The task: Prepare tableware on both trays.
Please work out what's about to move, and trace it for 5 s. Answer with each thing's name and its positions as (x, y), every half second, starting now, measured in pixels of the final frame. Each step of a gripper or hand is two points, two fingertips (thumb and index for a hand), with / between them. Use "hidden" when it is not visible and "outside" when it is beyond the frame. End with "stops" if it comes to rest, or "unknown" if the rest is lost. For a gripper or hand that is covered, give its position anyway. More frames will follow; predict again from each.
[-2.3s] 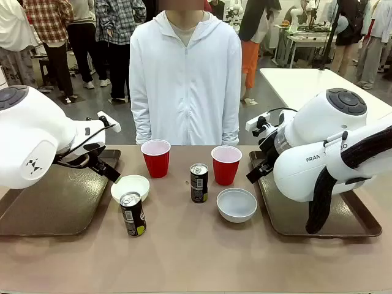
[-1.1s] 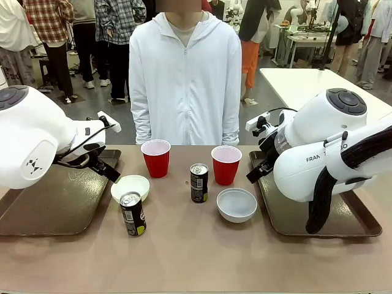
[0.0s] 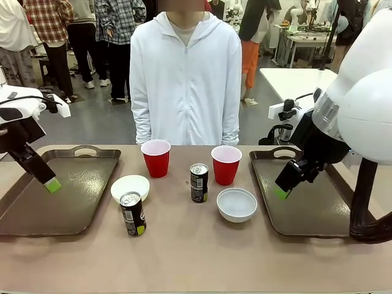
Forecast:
red plastic cup: (156, 159) (156, 159) (156, 159) (156, 159) (156, 159) (156, 159) (156, 159) (156, 159) (160, 147) (173, 91) (145, 90)
hand on the left: outside outside outside outside outside outside outside (163, 142)/(137, 156) (171, 143)/(149, 148) (186, 101)/(172, 104) (160, 100)/(146, 102)
robot's left gripper: (56, 189)/(39, 173) (59, 189)/(42, 176) (41, 176)/(35, 186) outside outside stops
robot's right gripper: (307, 181)/(280, 195) (301, 180)/(276, 189) (332, 169)/(322, 155) (368, 190)/(365, 172) outside outside outside outside outside (352, 170)/(328, 154) (289, 177)/(256, 174)

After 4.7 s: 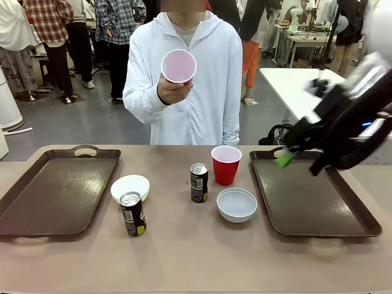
red plastic cup: (178, 69) (123, 104) (68, 139) (46, 154) (45, 157) stops
light grey bowl: (236, 205) (236, 205) (236, 205) (236, 205) (236, 205) (236, 205) (240, 204) (249, 202) (273, 182) (280, 181) (311, 169)
hand on the left: (192, 84)/(182, 86) (138, 111)/(121, 113) (84, 138)/(61, 140) outside outside outside outside outside outside outside outside
hand on the right: outside outside outside outside outside outside outside outside outside (206, 140)/(209, 146) (192, 145)/(202, 154)
robot's right gripper: (317, 173)/(287, 163) (286, 176)/(255, 175) (285, 176)/(253, 175) (274, 187)/(244, 188) (268, 193)/(242, 193) (256, 199)/(244, 200) (252, 201)/(251, 201) (263, 199)/(262, 199) (298, 177)/(296, 177) (299, 178)/(298, 178) (345, 163)/(343, 163)

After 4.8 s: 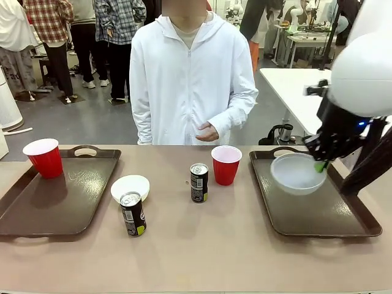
black soda can: (199, 183) (199, 183) (194, 163) (188, 143) (246, 130) (294, 151) (300, 165) stops
light grey bowl: (298, 174) (330, 162) (316, 171) (301, 179) (300, 187) (309, 199) (321, 205) (313, 200) (308, 201) (302, 201) (300, 202)
hand on the right: (198, 129)/(196, 137) (184, 170)/(210, 181) (181, 156)/(202, 166) (178, 143)/(194, 151) (235, 131)/(254, 135) (282, 154)/(304, 156) (290, 152)/(303, 154) (292, 127)/(293, 133) outside outside outside
robot's right gripper: (322, 169)/(321, 169) (352, 162)/(351, 162) (329, 171)/(328, 170) (320, 180)/(319, 180) (317, 187)/(316, 187) (329, 201)/(328, 201) (349, 207)/(348, 207) (327, 191)/(326, 191) (319, 198)/(314, 198) (331, 196)/(303, 194) (338, 183)/(307, 181)

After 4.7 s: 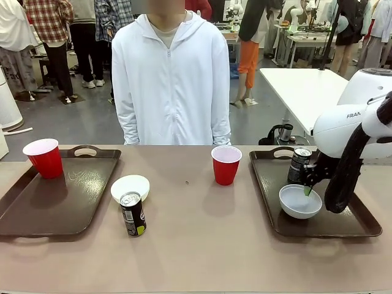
black soda can: (133, 214) (133, 214) (133, 214) (133, 214) (133, 214) (133, 214) (137, 190) (146, 130) (175, 55) (183, 50) (151, 87)
hand on the left: outside outside outside (162, 128)/(162, 137) (147, 160)/(130, 175) (147, 195)/(119, 216) (149, 185)/(131, 199) (159, 133)/(148, 140) (188, 54)/(167, 55) (195, 50)/(173, 48) (162, 87)/(142, 86)
robot's left gripper: outside outside outside outside outside outside (21, 145)/outside (61, 148)/(30, 142) (62, 148)/(31, 142) (103, 160)/(74, 158) (121, 164)/(92, 162)
robot's right gripper: (327, 195)/(307, 194) (352, 176)/(316, 174) (362, 176)/(323, 174) (361, 176)/(323, 174) (372, 180)/(339, 169) outside/(379, 154) (385, 182)/(380, 165) (389, 193)/(385, 175) stops

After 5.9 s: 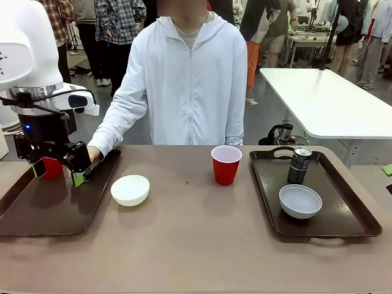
red plastic cup: (226, 165) (226, 165) (226, 165) (226, 165) (226, 165) (226, 165) (226, 165) (226, 165) (225, 165) (208, 123) (231, 138)
white bowl: (130, 190) (130, 190) (130, 190) (130, 190) (131, 191) (132, 191) (134, 191) (137, 190) (115, 175) (72, 178) (71, 184)
hand on the right: outside outside outside outside outside outside outside (219, 138)/(245, 153) (214, 158)/(238, 168) (192, 126)/(214, 138) (215, 140)/(241, 147)
robot's left gripper: (77, 184)/(44, 176) (107, 173)/(76, 169) (128, 174)/(100, 173) (135, 183)/(108, 179) (135, 189)/(110, 185) (124, 190)/(121, 190) (125, 190)/(120, 189) (122, 186)/(121, 185) (99, 171)/(98, 171) (58, 176)/(56, 176) (43, 182)/(42, 182)

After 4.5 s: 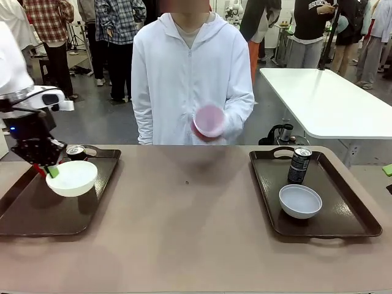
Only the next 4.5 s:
red plastic cup: (208, 123) (231, 138) (255, 153) (273, 165) stops
white bowl: (72, 178) (71, 184) (70, 190) (70, 194) stops
hand on the right: (192, 126)/(214, 138) (215, 140)/(241, 147) (238, 155)/(267, 156) (255, 167)/(288, 165) outside outside outside outside outside outside
robot's left gripper: (58, 176)/(56, 176) (43, 182)/(42, 182) (56, 194)/(51, 194) (66, 190)/(37, 190) (60, 182)/(33, 181) (55, 177)/(25, 176) (56, 179)/(27, 177) (30, 148)/(14, 161) outside outside

